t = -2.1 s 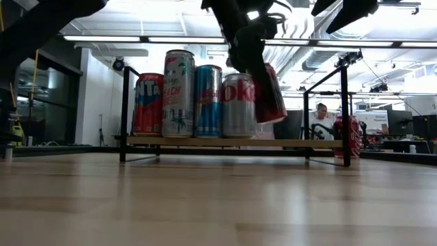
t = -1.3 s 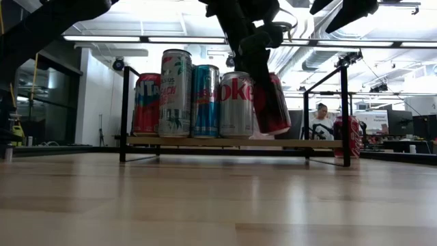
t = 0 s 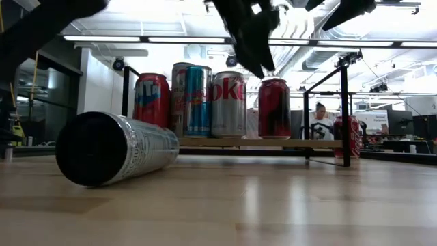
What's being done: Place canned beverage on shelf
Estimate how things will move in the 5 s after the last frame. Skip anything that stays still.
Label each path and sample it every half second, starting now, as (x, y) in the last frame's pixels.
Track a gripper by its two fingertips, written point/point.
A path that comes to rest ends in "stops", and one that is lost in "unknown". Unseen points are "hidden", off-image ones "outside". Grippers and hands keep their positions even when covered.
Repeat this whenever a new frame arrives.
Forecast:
blue Red Bull can: (198, 102) (198, 102) (198, 102) (198, 102) (198, 102) (198, 102) (199, 102) (206, 102) stops
silver Diet Coke can: (229, 105) (229, 105) (229, 105) (229, 105) (229, 105) (229, 105) (230, 105) (238, 105) stops
robot's left gripper: (265, 82)/(273, 75) outside (157, 2)/outside outside outside outside outside outside outside stops
robot's right gripper: (307, 12)/(322, 30) (303, 11)/(321, 27) outside/(302, 18) outside/(265, 59) outside/(170, 12) (168, 49)/(168, 49) (175, 69)/(176, 69) (189, 75)/(189, 75) (176, 52)/(176, 52) outside (155, 76)/(217, 110)

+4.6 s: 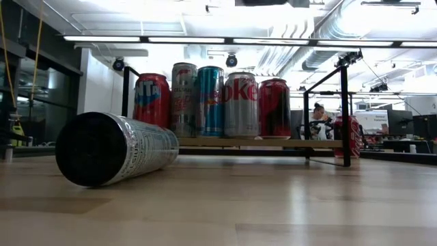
tall white Celsius can: (117, 148) (117, 148) (117, 148) (118, 149) (138, 131) (210, 37) (216, 18) (204, 21) (199, 20) (168, 30) hidden
robot's left gripper: outside outside outside outside outside outside outside (187, 17)/outside (183, 11)/outside (163, 26)/(147, 8) outside
robot's right gripper: outside/(217, 4) (133, 77)/(198, 117) (133, 109)/(185, 139) (108, 134)/(161, 169) (126, 139)/(167, 161) (195, 22)/(220, 52) (210, 14)/(221, 41) (198, 16)/(206, 40) (193, 14)/(201, 37) (192, 4)/(207, 42) outside/(211, 25)

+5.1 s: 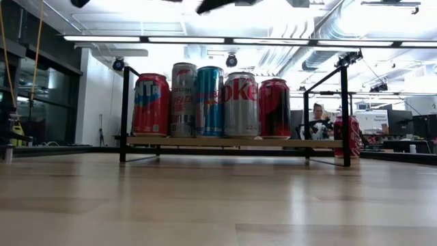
tall white Celsius can: hidden hidden hidden hidden (183, 49) (200, 59) (236, 90) (238, 103) (234, 104) (230, 104) (229, 104)
robot's left gripper: outside outside outside outside outside (124, 28)/outside (132, 33)/outside (131, 26)/outside (131, 26)/outside (142, 12)/outside (181, 27)/outside
robot's right gripper: outside/(199, 16) outside outside outside (184, 15)/(202, 37) (212, 41)/(228, 57) (251, 79)/(266, 91) (231, 80)/(254, 97) (223, 49)/(241, 68) (213, 11)/(229, 33) outside/(282, 0)

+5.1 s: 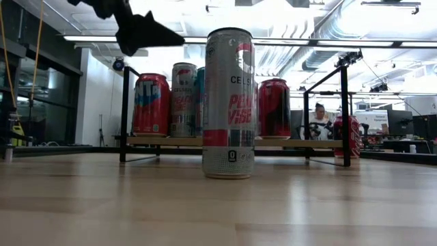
tall white Celsius can: (229, 104) (232, 104) (245, 103) (215, 87) (147, 58) (169, 67) (175, 81) (175, 83) (176, 85) (176, 87) (175, 89)
robot's left gripper: (186, 39)/outside (207, 75)/(231, 49) (244, 90)/(280, 71) (236, 82)/(251, 72) (149, 55)/(161, 44) (175, 60)/(188, 53) (179, 76)/(193, 72) (179, 79)/(194, 74) stops
robot's right gripper: outside/(297, 0) outside/(329, 7) outside/(326, 7) outside/(324, 6) outside/(314, 6) outside/(312, 6) outside/(311, 6) outside (207, 7)/(221, 22) (192, 41)/(192, 41) (179, 45)/(179, 45)

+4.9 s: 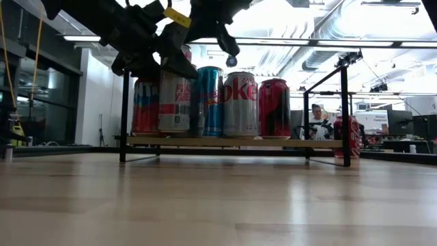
tall white Celsius can: (175, 89) (174, 90) (174, 91) (175, 92) (177, 93) (179, 93) (182, 93) (187, 94) stops
robot's left gripper: (178, 81)/(193, 77) (178, 82)/(193, 78) (178, 82)/(193, 78) (179, 81)/(199, 74) (180, 80)/(200, 73) (183, 70)/(202, 60) (181, 54)/(195, 44) (172, 25)/(182, 10) (175, 58)/(191, 37) (182, 72)/(199, 52) (198, 87)/(199, 87)
robot's right gripper: (179, 44)/(179, 44) (180, 50)/(180, 50) (180, 51)/(180, 51) (182, 55)/(182, 55) (183, 56)/(183, 56) (186, 57)/(186, 57) (188, 60)/(188, 60) stops

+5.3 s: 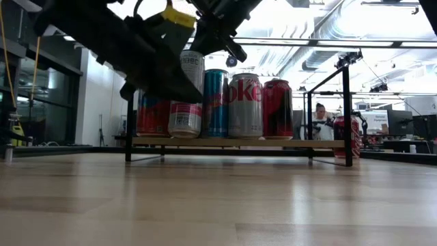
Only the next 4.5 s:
robot's left gripper: (201, 101)/(202, 101) (202, 105)/(202, 105) (199, 110)/(199, 110) (198, 111)/(198, 111) (198, 100)/(198, 100) outside outside outside outside outside
robot's right gripper: (189, 62)/(189, 62) (189, 62)/(189, 62) (188, 61)/(188, 61) (188, 60)/(188, 60) (191, 43)/(191, 43) outside outside/(188, 7) (176, 37)/(191, 50) (175, 41)/(196, 55) (172, 42)/(197, 56)

